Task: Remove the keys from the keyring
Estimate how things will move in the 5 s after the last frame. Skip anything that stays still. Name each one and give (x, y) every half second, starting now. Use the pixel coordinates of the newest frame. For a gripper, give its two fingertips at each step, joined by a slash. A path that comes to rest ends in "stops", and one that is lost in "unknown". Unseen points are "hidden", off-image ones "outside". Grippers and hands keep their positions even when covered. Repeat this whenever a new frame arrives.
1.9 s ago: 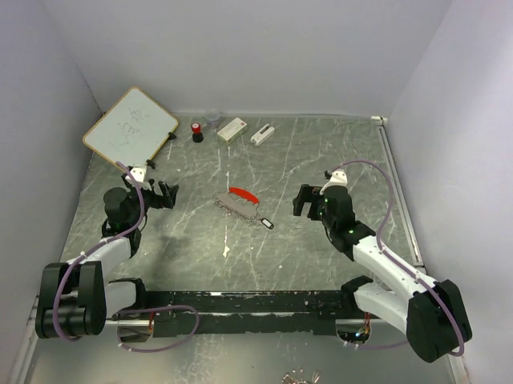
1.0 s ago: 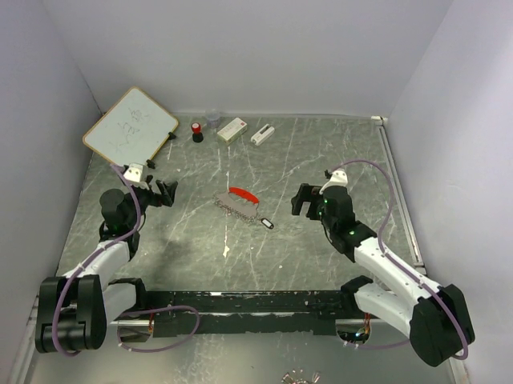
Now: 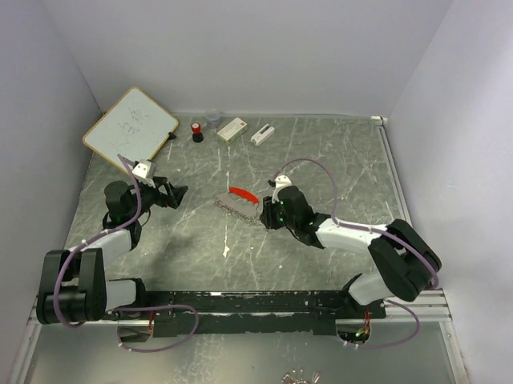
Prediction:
metal key organizer with red handle and rings: (238, 205) (238, 205) (238, 205) (238, 205) (238, 204) (240, 201) (245, 204) (260, 212) (254, 204) (260, 206) (260, 208)
small black key tag: (267, 223) (267, 223) hidden hidden hidden (252, 198) (251, 196) (257, 197) hidden hidden (249, 198)
robot's left gripper: (168, 179)/(187, 187) (172, 178)/(189, 187) (172, 177)/(190, 187) (171, 177)/(190, 187) (170, 176)/(189, 186) (177, 178)/(192, 188) (207, 173)/(221, 189) (227, 181)/(241, 200) (242, 184)/(252, 206) (245, 187)/(253, 210) (247, 191)/(254, 212)
robot's right gripper: (261, 216)/(267, 214) (262, 216)/(267, 214) (261, 217)/(266, 215) (258, 216)/(262, 215) (259, 217)/(261, 217) (254, 202)/(255, 202) (255, 187)/(256, 186) (253, 184)/(253, 184) (250, 186)/(251, 185) stops

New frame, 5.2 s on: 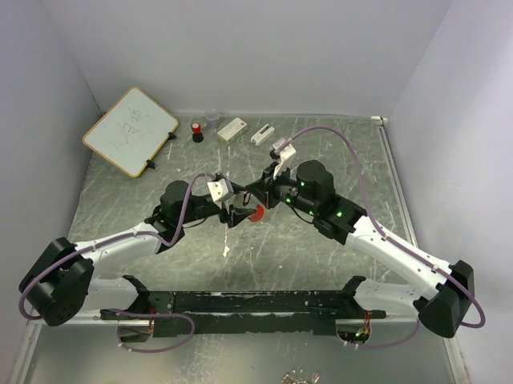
metal key organizer with red handle and rings: (255, 208) (250, 207) (250, 205) (250, 204) (252, 200) (249, 185) (242, 174) (244, 176) (250, 182) stops
robot's left gripper: (248, 190)/(256, 211) (250, 187)/(257, 205) (255, 197)/(256, 200) (252, 195)/(255, 204) (253, 198)/(255, 203) (244, 179)/(248, 184) (232, 167)/(235, 173) (239, 172)/(243, 177) (245, 179)/(249, 185) stops
robot's right gripper: (246, 187)/(247, 186) (245, 188)/(246, 187) (245, 188)/(246, 188) (246, 186)/(247, 186) (247, 185)/(248, 184) (253, 188)/(254, 188) (254, 197)/(258, 193) (248, 201)/(254, 194) (243, 197)/(248, 190) (242, 196)/(248, 189) (250, 189)/(256, 182)

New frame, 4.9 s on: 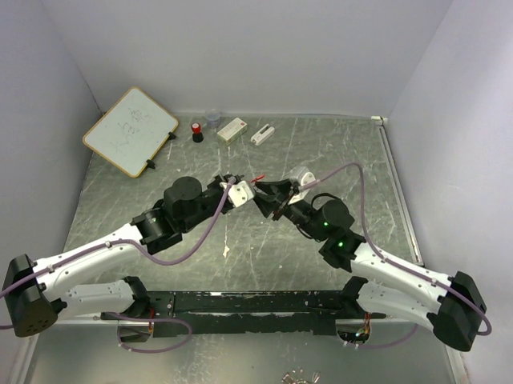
metal key organizer with red handle and rings: (249, 182) (249, 181) (249, 180) (250, 179) (253, 178) (264, 182) (276, 188) (263, 211) (253, 212) (266, 213) (254, 215)
robot's left gripper: (244, 177)/(248, 184) (244, 177)/(247, 183) (244, 177)/(248, 183) (245, 176)/(249, 182) (241, 172)/(245, 178) (246, 175)/(252, 185) (242, 164)/(254, 180) (228, 158)/(243, 174) (244, 175)/(254, 192) (250, 183)/(259, 203) (258, 183)/(264, 199)
robot's right gripper: (248, 190)/(254, 183) (249, 189)/(256, 182) (245, 191)/(251, 185) (245, 188)/(247, 185) (254, 177)/(255, 176) (270, 173)/(271, 173) (265, 170)/(266, 169) (268, 198)/(269, 197) (268, 200)/(269, 199) stops

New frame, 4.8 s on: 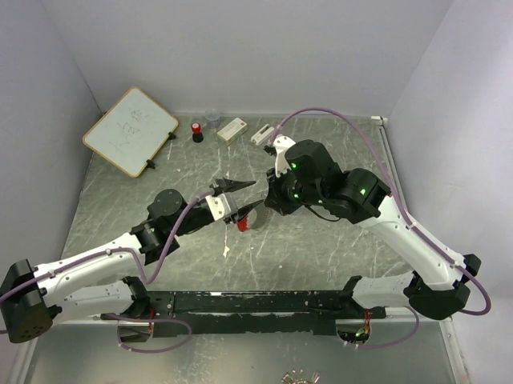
metal key organizer with red handle and rings: (253, 216) (254, 214) (258, 214) (261, 215) (261, 216) (254, 215) (250, 213) (248, 210) (245, 209) stops
robot's left gripper: (255, 182)/(263, 199) (261, 186)/(266, 200) (269, 200)/(269, 200) (264, 197)/(264, 197) (262, 197)/(262, 197) (256, 198)/(256, 198) (250, 195)/(250, 195) (244, 189)/(244, 189) (242, 186)/(242, 186) stops
robot's right gripper: (266, 202)/(267, 202) (265, 204)/(266, 204) (267, 206)/(268, 205) (270, 205)/(271, 204) (270, 204)/(271, 204) (262, 204)/(263, 204) (252, 203)/(253, 202) (252, 201)/(253, 200) (251, 198)/(252, 197) (250, 196)/(251, 195) (251, 191)/(252, 190)

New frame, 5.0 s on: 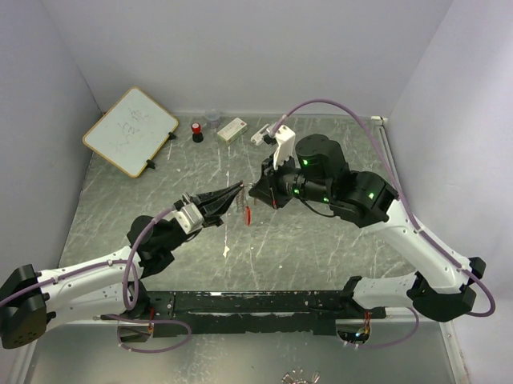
metal key organizer with red handle and rings: (244, 206) (244, 209) (243, 213) (237, 217) (245, 219) (250, 219) (246, 219) (248, 215) (260, 211) (256, 210) (230, 222)
small black key tag: (255, 201) (255, 206) (250, 208) (243, 207) (246, 206) (251, 206) (251, 206) hidden hidden (256, 198) (243, 210)
robot's left gripper: (241, 182)/(241, 182) (241, 187)/(241, 187) (241, 193)/(241, 193) (240, 197)/(240, 197) (239, 195)/(239, 195) (242, 197)/(242, 197) (245, 194)/(245, 194) (246, 191)/(246, 191) (245, 192)/(245, 192) (251, 191)/(251, 191) (240, 198)/(240, 198)
robot's right gripper: (251, 191)/(252, 190) (252, 197)/(253, 196) (248, 200)/(250, 198) (253, 203)/(256, 199) (258, 204)/(263, 198) (259, 192)/(262, 187) (252, 196)/(254, 191) (250, 198)/(252, 193) (259, 195)/(262, 190) (265, 189)/(268, 183) (268, 182)/(273, 177)

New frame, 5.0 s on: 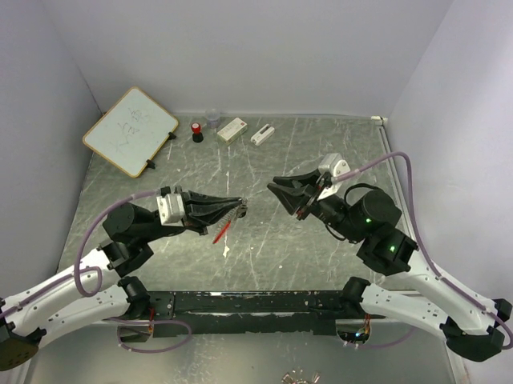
metal key organizer with red handle and rings: (228, 223) (233, 225) (251, 219) (244, 220) (242, 220) (237, 217) (236, 218) (240, 217) (247, 219) stops
small black key tag: (242, 211) (245, 214) (248, 206) (247, 208) (250, 211) (246, 210) (244, 209) (248, 209) (256, 211) (258, 211) (261, 210)
robot's right gripper: (268, 183)/(272, 177) (253, 203)/(257, 197) (251, 205)/(254, 199) (245, 205)/(248, 199) (248, 204)/(250, 198) (244, 206)/(247, 198) (241, 208)/(244, 200) (242, 203)/(242, 202) (253, 201)/(253, 200) (254, 201)/(255, 200) (257, 199)/(258, 197)

